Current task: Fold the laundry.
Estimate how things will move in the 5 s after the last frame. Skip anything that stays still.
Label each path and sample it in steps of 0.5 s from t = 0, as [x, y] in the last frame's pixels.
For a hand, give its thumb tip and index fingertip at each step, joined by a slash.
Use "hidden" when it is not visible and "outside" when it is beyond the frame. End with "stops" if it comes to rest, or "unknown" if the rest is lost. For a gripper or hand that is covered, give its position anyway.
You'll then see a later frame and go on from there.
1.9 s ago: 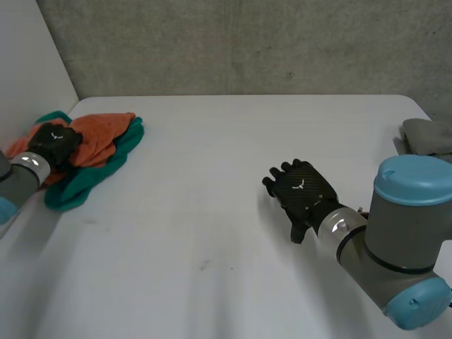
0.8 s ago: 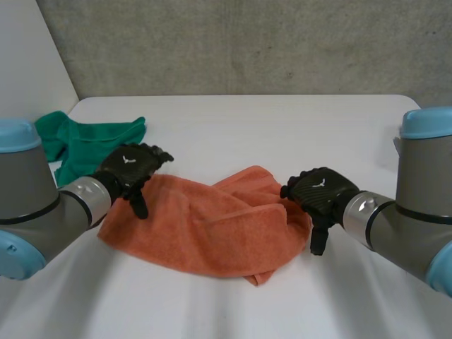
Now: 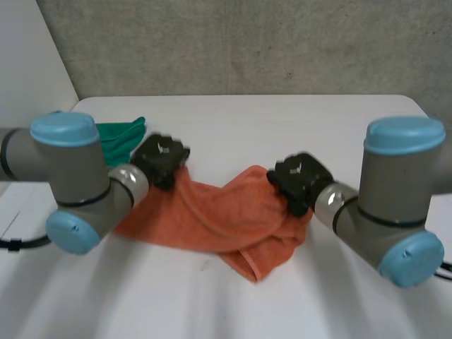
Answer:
orange towel: [219, 215] [244, 81] [268, 196] [264, 196] [259, 194] [254, 191] [252, 191] [251, 191] [254, 195] [259, 207] [264, 219]
left robot hand: [171, 184]/[183, 165] [138, 64]/[145, 39] [160, 145]/[169, 126] [147, 156]/[157, 137] [136, 150]/[145, 131] [129, 146]/[137, 127] [128, 147]/[136, 128] [129, 150]/[137, 131] [118, 169]/[127, 150] [109, 209]/[120, 191] [102, 254]/[119, 232]
right robot hand: [294, 211]/[276, 189] [309, 121]/[289, 92] [338, 183]/[309, 123] [333, 206]/[312, 174] [325, 224]/[309, 202] [330, 226]/[314, 205] [334, 224]/[318, 204] [337, 222]/[321, 202] [382, 220]/[367, 203] [419, 244]/[404, 231] [430, 247]/[416, 236]

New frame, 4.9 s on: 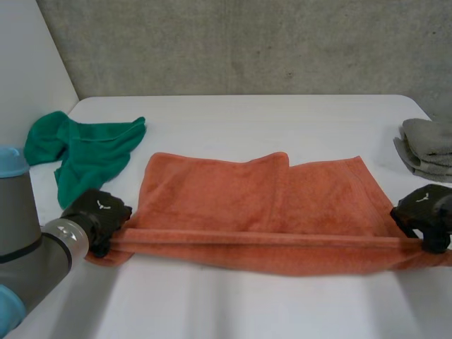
orange towel: [266, 215] [258, 232] [261, 207] [263, 194] stops
left robot hand: [104, 251]/[120, 230] [95, 263]/[115, 240] [128, 204]/[142, 184] [153, 171]/[167, 136] [150, 195]/[170, 141] [144, 208]/[165, 148] [140, 195]/[161, 136] [142, 190]/[162, 140] [148, 188]/[162, 159] [141, 163]/[154, 140] [135, 139]/[150, 108]
right robot hand: [428, 247]/[414, 237] [438, 247]/[423, 236] [394, 196]/[381, 182] [365, 164]/[347, 134] [378, 199]/[360, 159] [396, 218]/[380, 179] [411, 194]/[394, 151] [399, 182]/[383, 141] [365, 184]/[354, 159] [369, 166]/[361, 154] [382, 145]/[373, 132]

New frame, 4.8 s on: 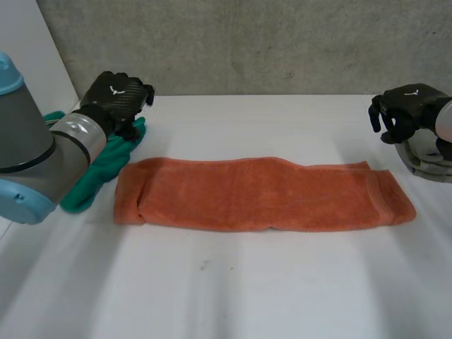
orange towel: [263, 194] [260, 193] [257, 192] [252, 188] [250, 184] [253, 175] [252, 161] [248, 147] [248, 176] [249, 185] [249, 184]
left robot hand: [134, 136]/[150, 104] [135, 143]/[149, 115] [136, 149]/[149, 127] [135, 153]/[147, 135] [132, 152]/[146, 129] [126, 154]/[141, 129] [129, 157]/[143, 131] [140, 160]/[153, 134] [142, 183]/[156, 143] [151, 205]/[167, 171] [148, 207]/[161, 187]
right robot hand: [384, 138]/[376, 130] [379, 155]/[367, 134] [373, 172]/[357, 139] [368, 184]/[348, 139] [317, 186]/[299, 143] [324, 160]/[310, 132] [347, 152]/[330, 132] [337, 173]/[318, 151] [322, 222]/[304, 202] [318, 239]/[300, 218] [322, 239]/[303, 217]

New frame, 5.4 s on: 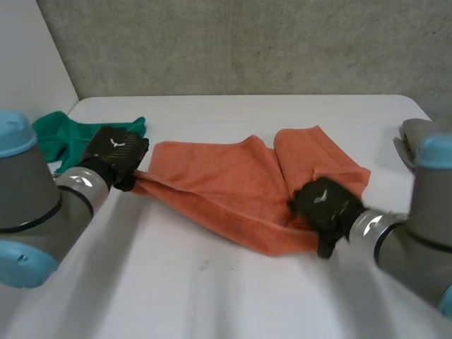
orange towel: [254, 188] [254, 189] [254, 189] [251, 186] [250, 186] [250, 186] [251, 194] [252, 212] [239, 115] [233, 94] [244, 180]
left robot hand: [129, 186]/[137, 172] [119, 196]/[128, 180] [114, 196]/[123, 179] [100, 183]/[108, 166] [100, 182]/[108, 165] [103, 184]/[112, 167] [101, 188]/[109, 171] [90, 195]/[98, 177] outside [119, 149]/[127, 133] [92, 211]/[101, 196]
right robot hand: [323, 255]/[292, 210] [369, 196]/[334, 159] [345, 200]/[315, 169] [359, 180]/[333, 151] [352, 175]/[332, 152] [339, 175]/[326, 159] [351, 181]/[342, 169] [401, 198]/[391, 184] outside [353, 154]/[345, 140] [410, 204]/[399, 191]

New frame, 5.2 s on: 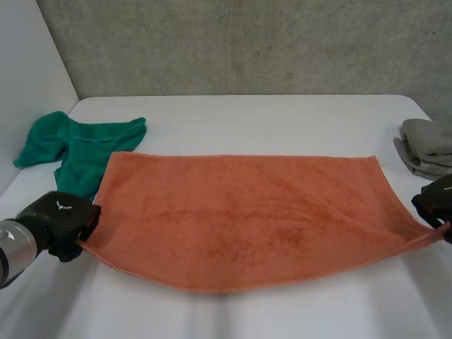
orange towel: [251, 215] [253, 188] [263, 188] [273, 188] [286, 189] [280, 196] [250, 200] [241, 202] [229, 204] [224, 205] [223, 206]
left robot hand: [73, 253]/[84, 238] [117, 169]/[124, 152] [122, 180]/[132, 148] [126, 191]/[139, 143] [127, 199]/[141, 138] [116, 195]/[128, 131] [139, 192]/[156, 127] [161, 182]/[180, 114] [180, 194]/[197, 129] [195, 211]/[213, 151] [198, 197]/[232, 133]
right robot hand: [448, 237]/[436, 225] [391, 163]/[380, 148] [408, 175]/[398, 159] [426, 187]/[416, 169] [430, 180]/[420, 162] [332, 161]/[310, 136] [273, 217]/[243, 184] [302, 195]/[279, 165] [265, 190]/[246, 142] [259, 202]/[242, 146] [268, 219]/[246, 161]

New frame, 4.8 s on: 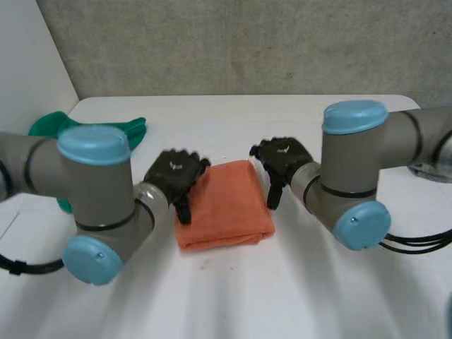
orange towel: [223, 206] [223, 206] [220, 198] [218, 190] [258, 159] [364, 92] [425, 69] [432, 116] [434, 136] stops
left robot hand: [186, 221]/[208, 163] [217, 161]/[268, 88] [218, 166]/[270, 94] [220, 171]/[273, 101] [220, 176]/[273, 107] [218, 181]/[269, 112] [218, 183]/[270, 114] [220, 186]/[272, 117] [196, 178]/[240, 120] [154, 162]/[184, 122] [113, 146]/[128, 124]
right robot hand: [272, 207]/[252, 153] [262, 237]/[238, 174] [250, 228]/[228, 176] [239, 219]/[218, 179] [275, 179]/[258, 147] [384, 93]/[371, 63] [446, 49]/[441, 19] outside outside outside [307, 237]/[281, 175]

